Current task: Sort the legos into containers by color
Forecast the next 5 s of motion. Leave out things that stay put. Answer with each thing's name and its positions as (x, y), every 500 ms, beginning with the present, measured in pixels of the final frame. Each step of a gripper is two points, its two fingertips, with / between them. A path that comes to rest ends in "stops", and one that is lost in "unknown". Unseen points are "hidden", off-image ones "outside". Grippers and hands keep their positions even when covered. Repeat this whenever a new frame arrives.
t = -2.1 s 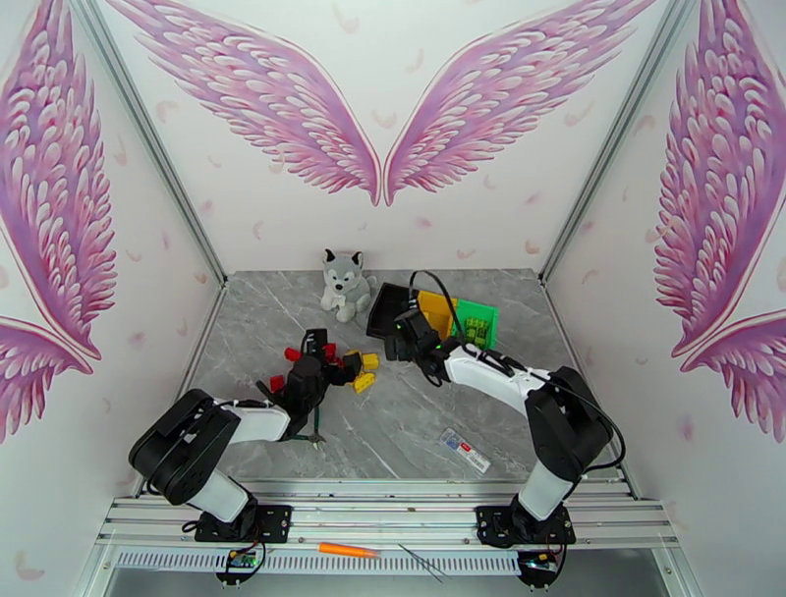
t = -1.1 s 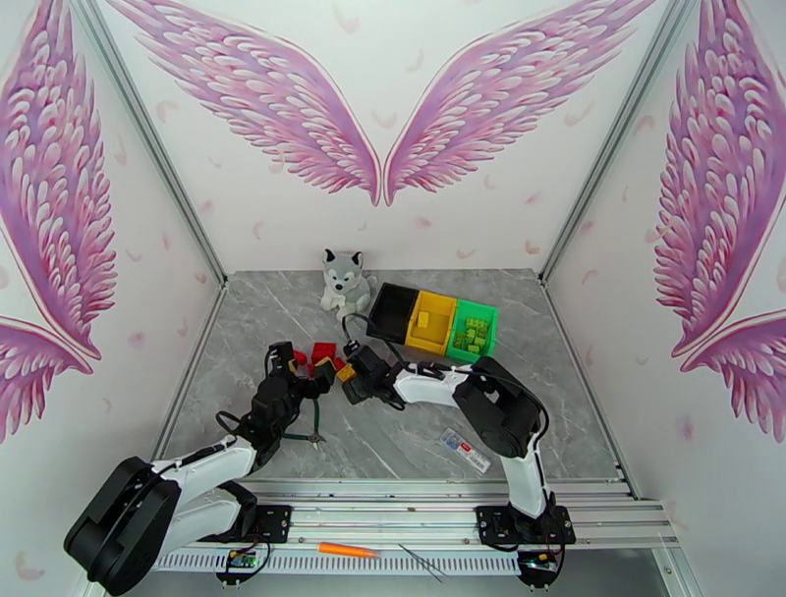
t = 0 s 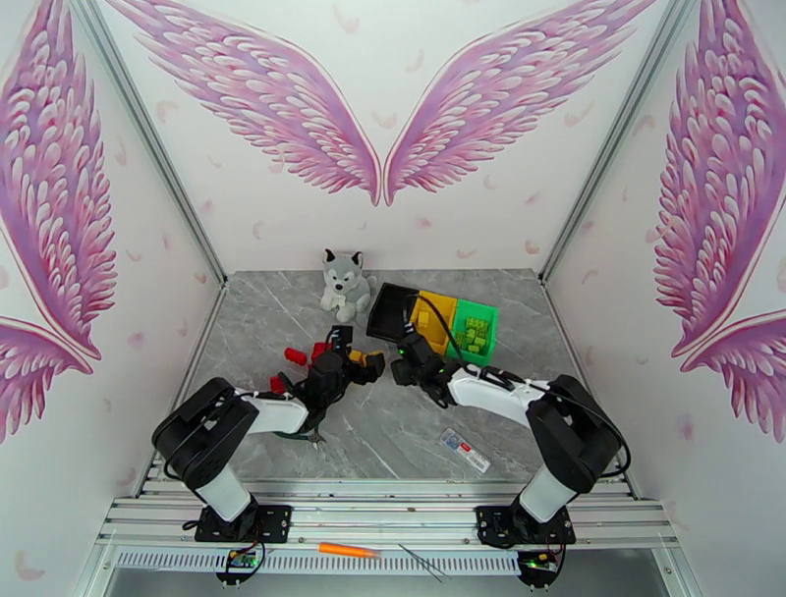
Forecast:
left gripper: (352, 357)/(377, 354) (372, 350)/(395, 346) (351, 355)/(375, 351) (311, 355)/(339, 353) (286, 365)/(312, 354) (279, 367)/(306, 356) (279, 366)/(305, 356) (301, 359)/(332, 355) (314, 357)/(342, 354) (327, 356)/(353, 352) (331, 355)/(355, 351)
right gripper: (395, 373)/(405, 365) (416, 323)/(430, 316) (408, 318)/(424, 311) (364, 351)/(378, 341) (340, 388)/(356, 372) (339, 380)/(356, 366) (343, 378)/(355, 367) (356, 371)/(367, 361) (369, 356)/(382, 348) (382, 342)/(396, 334) (386, 341)/(400, 333)

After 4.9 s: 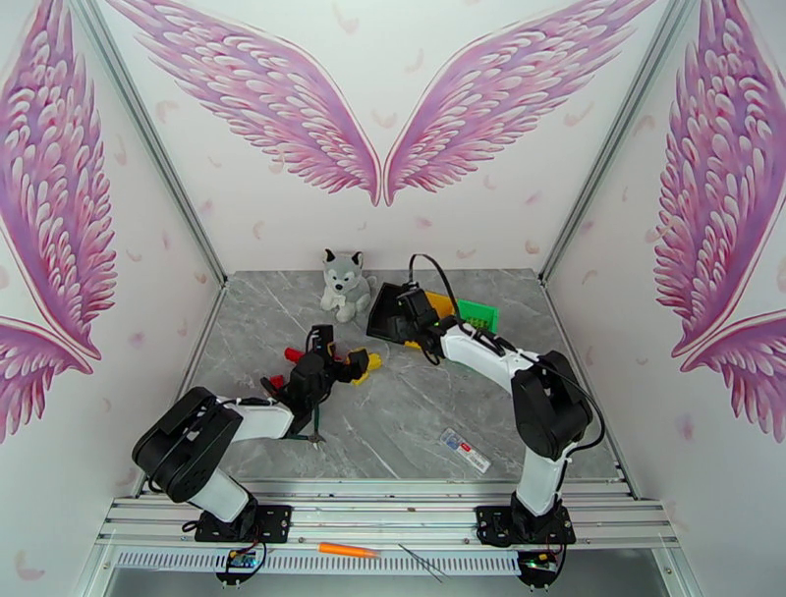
yellow lego brick: (360, 377) hidden (356, 376) hidden hidden (413, 326) (420, 328) stops
left gripper: (338, 355)/(361, 351) (303, 356)/(332, 350) (297, 358)/(327, 352) (295, 358)/(325, 353) (301, 357)/(332, 353) (355, 354)/(378, 351) (373, 353)/(397, 350) (349, 354)/(374, 351) (324, 356)/(352, 353) (303, 358)/(333, 354) (300, 359)/(331, 354)
right gripper: (393, 330)/(408, 323) (356, 384)/(371, 371) (351, 395)/(365, 379) (352, 386)/(364, 374) (362, 384)/(373, 373) (409, 343)/(419, 332) (413, 311)/(429, 305) (393, 330)/(409, 322) (373, 349)/(390, 340) (358, 364)/(375, 354) (362, 363)/(376, 355)

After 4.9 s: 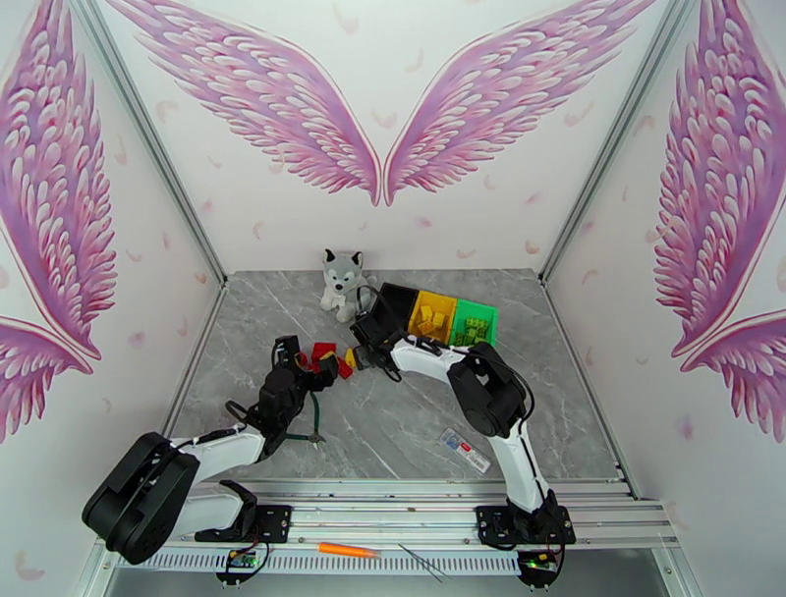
left gripper: (298, 359)/(329, 354) (314, 360)/(341, 357) (348, 358)/(373, 355) (382, 355)/(405, 352) (368, 357)/(392, 355) (327, 358)/(352, 354) (300, 360)/(331, 355) (294, 361)/(326, 357) (310, 361)/(339, 357) (346, 357)/(370, 355) (357, 352)/(380, 349)
right gripper: (361, 362)/(376, 355) (368, 365)/(379, 355) (394, 339)/(406, 331) (423, 310)/(435, 304) (408, 314)/(424, 308) (361, 342)/(376, 334) (343, 354)/(360, 348) (345, 357)/(360, 351) (362, 352)/(374, 345) (395, 331)/(407, 324) (412, 312)/(426, 306)

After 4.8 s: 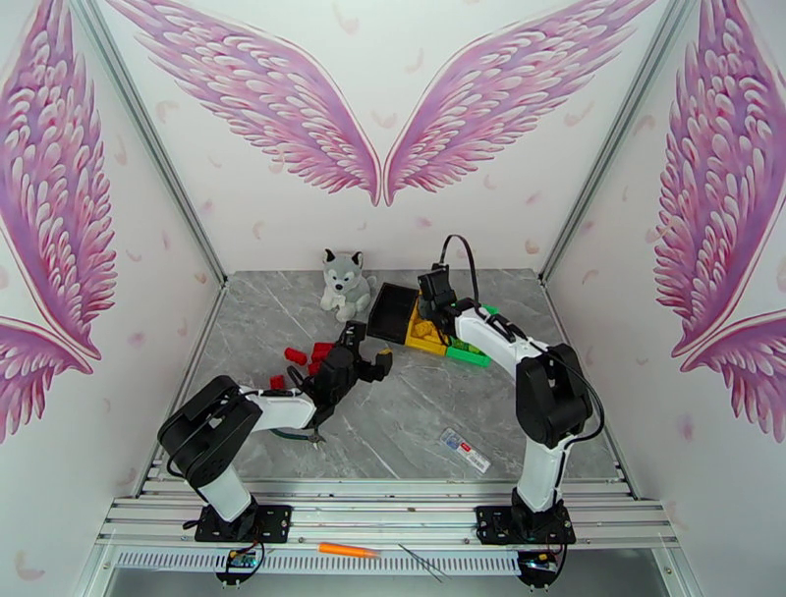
red lego brick: hidden hidden (343, 369) hidden hidden (348, 357) (377, 324) (389, 323) stops
left gripper: (364, 354)/(387, 351) (349, 351)/(373, 347) (317, 354)/(344, 350) (290, 362)/(317, 354) (271, 370)/(302, 359) (276, 372)/(307, 364) (312, 365)/(340, 361) (331, 355)/(355, 351) (308, 356)/(334, 349) (285, 356)/(312, 348) (274, 372)/(298, 365)
right gripper: (420, 311)/(432, 305) (403, 314)/(418, 307) (360, 344)/(375, 334) (339, 376)/(354, 362) (339, 377)/(351, 364) (349, 367)/(357, 356) (373, 331)/(384, 323) (377, 317)/(393, 312) (371, 348)/(388, 341) (365, 378)/(383, 370) (370, 389)/(389, 380)

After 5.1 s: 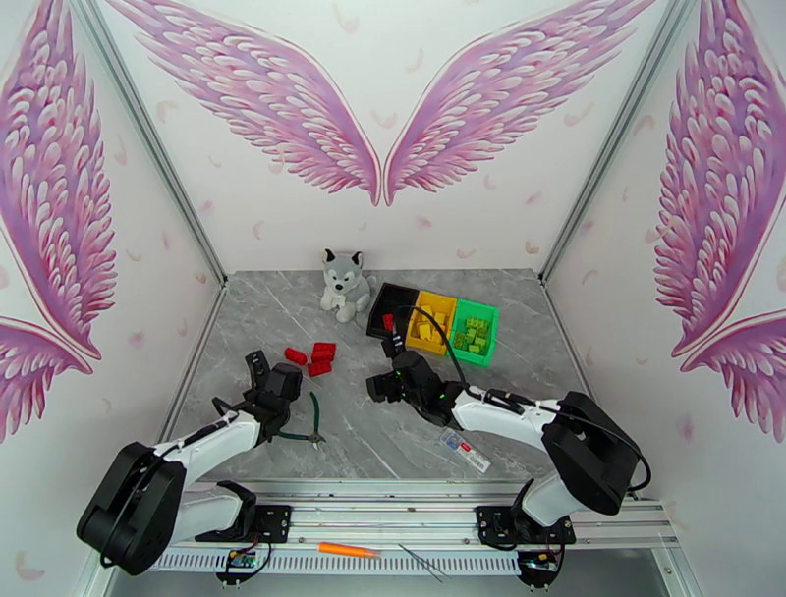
left gripper: (271, 375)/(295, 369) (270, 381)/(295, 382) (270, 381)/(295, 385) (270, 382)/(295, 387) (275, 381)/(297, 386) (292, 373)/(310, 378) (339, 335)/(353, 337) (386, 304)/(400, 304) (382, 317)/(399, 319) (322, 348)/(340, 352) (298, 354)/(317, 361)
right gripper: (371, 391)/(391, 382) (370, 391)/(389, 382) (369, 389)/(389, 380) (369, 388)/(388, 379) (371, 385)/(391, 377) (383, 380)/(404, 374) (401, 371)/(440, 370) (417, 371)/(469, 372) (410, 382)/(446, 378) (384, 387)/(407, 381) (372, 390)/(393, 382)

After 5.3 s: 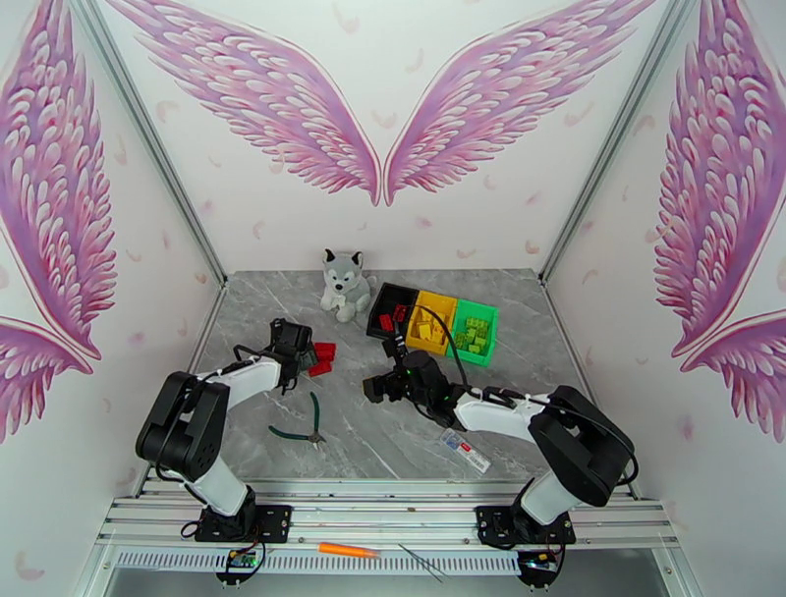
left gripper: (291, 354)/(311, 361) (291, 351)/(306, 357) (300, 348)/(314, 354) (361, 301)/(376, 302) (387, 300)/(405, 300) (366, 318)/(384, 321) (333, 358)/(353, 364) (322, 369)/(342, 376) (320, 368)/(339, 376) (327, 363)/(342, 368) (351, 350)/(366, 353)
right gripper: (367, 392)/(388, 382) (367, 393)/(388, 383) (367, 392)/(388, 382) (384, 380)/(407, 375) (395, 378)/(418, 375) (388, 380)/(410, 375) (380, 388)/(401, 381) (378, 389)/(399, 382) (378, 389)/(399, 382) (380, 388)/(401, 381) (387, 381)/(409, 376)

